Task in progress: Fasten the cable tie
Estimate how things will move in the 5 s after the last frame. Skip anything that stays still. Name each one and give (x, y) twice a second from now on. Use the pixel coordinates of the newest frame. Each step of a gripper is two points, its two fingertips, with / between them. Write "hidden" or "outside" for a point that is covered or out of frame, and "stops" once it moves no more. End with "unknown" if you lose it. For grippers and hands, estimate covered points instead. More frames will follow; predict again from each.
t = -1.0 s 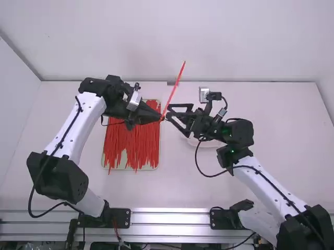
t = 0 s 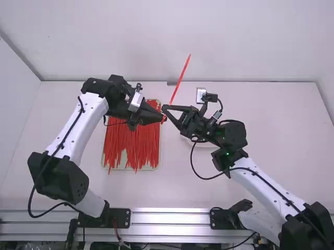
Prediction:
red cable tie: (175, 90) (175, 95) (187, 91) (200, 93) (208, 99) (211, 105) (216, 107) (218, 108) (211, 109) (207, 114) (205, 123)
robot's left gripper: (166, 119)/(166, 119) (165, 106)/(160, 128) (154, 92)/(151, 112) (148, 97)/(154, 101) (144, 114)/(154, 111) (146, 120)/(155, 118) stops
robot's right gripper: (162, 109)/(162, 109) (165, 115)/(165, 115) (177, 111)/(177, 111) (191, 108)/(191, 108) (199, 114)/(199, 114) (202, 119)/(202, 119) (209, 120)/(209, 120) (212, 121)/(212, 121) (206, 121)/(206, 121) (203, 127)/(203, 127) (198, 126)/(208, 127)

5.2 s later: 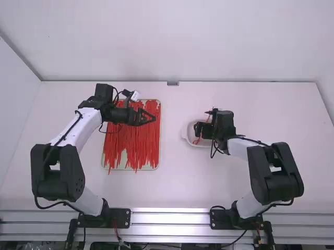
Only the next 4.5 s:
robot's left gripper: (147, 119)/(156, 119) (147, 119)/(155, 120) (143, 113)/(154, 115) (130, 109)/(146, 112) (120, 108)/(139, 112) (115, 109)/(132, 112) (102, 111)/(114, 112) (98, 118)/(102, 118) (104, 134)/(104, 134) (107, 142)/(107, 142)
robot's right gripper: (194, 126)/(212, 127) (194, 124)/(212, 125) (203, 119)/(222, 120) (208, 121)/(230, 120) (208, 121)/(231, 121) (223, 119)/(243, 118) (232, 140)/(243, 140) (234, 146)/(238, 146) (239, 143)/(239, 143) (239, 143)/(239, 143)

